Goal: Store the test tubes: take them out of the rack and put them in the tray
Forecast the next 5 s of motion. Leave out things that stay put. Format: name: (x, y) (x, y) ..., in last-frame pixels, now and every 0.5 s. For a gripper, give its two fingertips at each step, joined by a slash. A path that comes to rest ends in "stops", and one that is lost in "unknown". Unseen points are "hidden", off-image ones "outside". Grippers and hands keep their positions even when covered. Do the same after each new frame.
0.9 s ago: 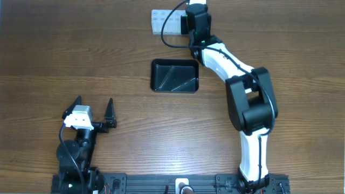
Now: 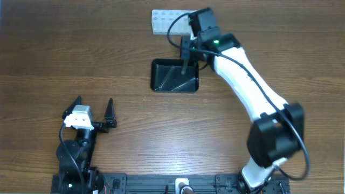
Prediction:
clear glass test tube: (185, 65) (179, 77) (175, 79) stops
robot's right gripper: (186, 49)/(187, 49) (179, 64)/(181, 64) (177, 66)/(184, 67) (199, 22)/(219, 21) (238, 72)/(271, 72) (238, 100)/(268, 101) (242, 98)/(273, 100) (244, 97)/(274, 101) (241, 98)/(272, 100) stops

